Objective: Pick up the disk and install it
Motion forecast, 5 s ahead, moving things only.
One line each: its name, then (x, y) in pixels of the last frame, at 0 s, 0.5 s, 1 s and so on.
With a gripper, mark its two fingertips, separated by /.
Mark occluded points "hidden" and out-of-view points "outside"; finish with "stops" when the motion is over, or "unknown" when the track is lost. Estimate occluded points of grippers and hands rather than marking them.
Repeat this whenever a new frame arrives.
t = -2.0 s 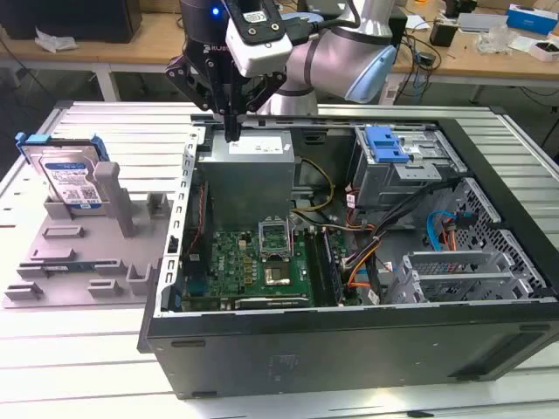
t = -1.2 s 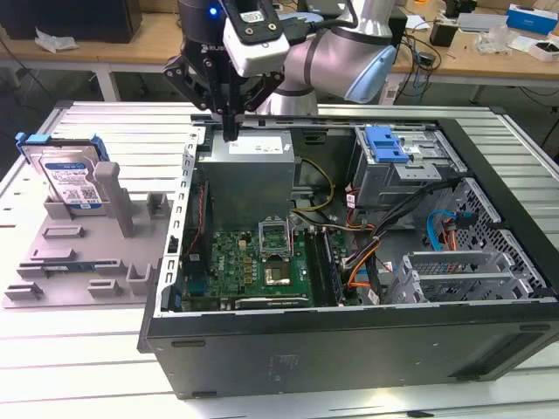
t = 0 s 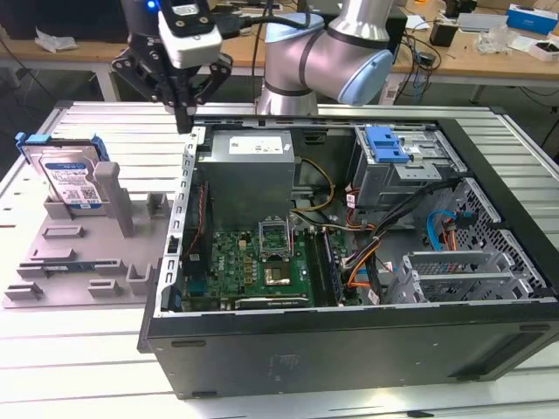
gripper: (183, 129)/(183, 129) (169, 127)/(168, 127) (155, 125)/(154, 125) (141, 124)/(140, 124) (124, 122)/(123, 122) (108, 120)/(108, 120) (91, 118)/(91, 118) (79, 116)/(78, 116) (72, 115)/(72, 115) stops

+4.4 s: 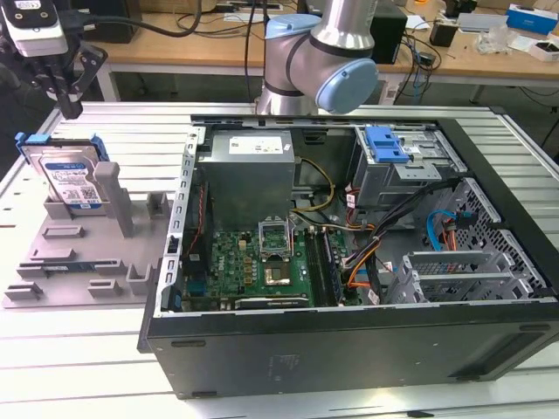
gripper: (72, 115)/(72, 115) (72, 115)/(71, 115) (72, 115)/(71, 115) (72, 115)/(71, 115) (71, 116)/(70, 116) (71, 118)/(71, 118) (71, 119)/(70, 119) (78, 119)/(64, 121) (85, 118)/(57, 124) stops

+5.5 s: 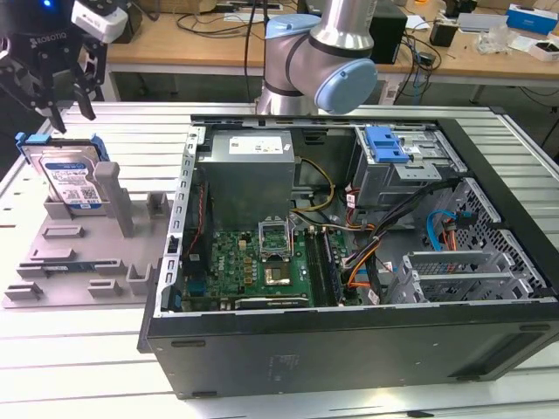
gripper: (86, 118)/(59, 129) (86, 118)/(61, 130) (86, 118)/(62, 131) (86, 119)/(65, 132) (89, 119)/(69, 133) (90, 119)/(73, 134) (90, 119)/(73, 134) (89, 119)/(75, 134) (89, 119)/(78, 135) (82, 117)/(71, 132) (67, 116)/(55, 131)

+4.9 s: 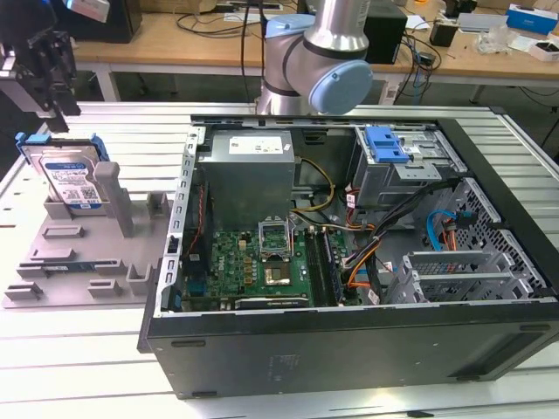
gripper: (70, 116)/(59, 131) (56, 115)/(44, 130) (50, 115)/(38, 130) (49, 115)/(37, 130) (49, 117)/(37, 132) (47, 120)/(35, 135) (44, 121)/(32, 136) (44, 124)/(33, 139) (45, 128)/(33, 143) (47, 132)/(35, 147) (48, 135)/(37, 150)

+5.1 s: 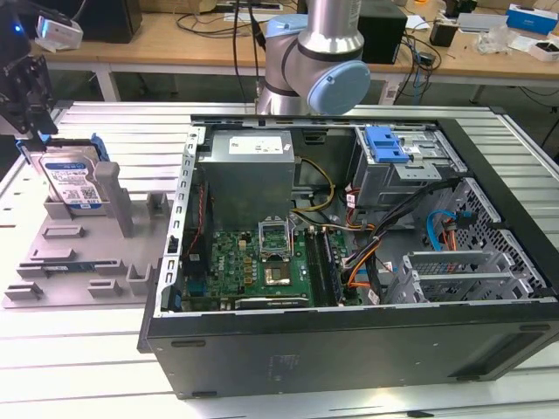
gripper: (48, 135)/(37, 151) (49, 138)/(38, 153) (49, 139)/(38, 155) (49, 140)/(38, 156) (50, 142)/(39, 157) (51, 143)/(40, 159) (51, 145)/(41, 161) (52, 147)/(42, 162) (53, 148)/(43, 164) stops

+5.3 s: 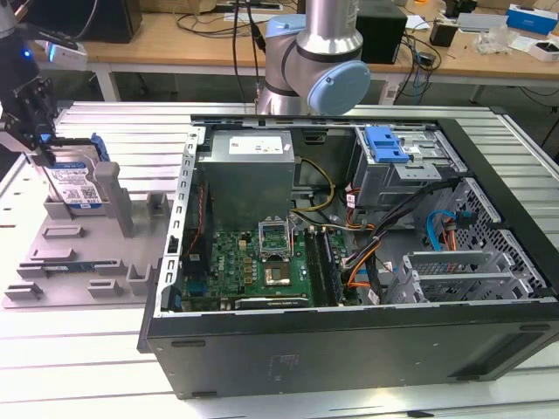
hard disk in blue caddy: (71, 174) (71, 174) (71, 174) (71, 174) (70, 172) (69, 169) (66, 163) (63, 155) (59, 147) (56, 140) (53, 134)
gripper: (53, 153)/(45, 165) (53, 153)/(46, 165) (53, 154)/(46, 165) (53, 154)/(46, 165) (53, 153)/(45, 164) (51, 150)/(43, 161) (47, 143)/(40, 154) (44, 136)/(36, 147) (38, 126)/(30, 137) (33, 116)/(24, 126) (28, 105)/(18, 116)

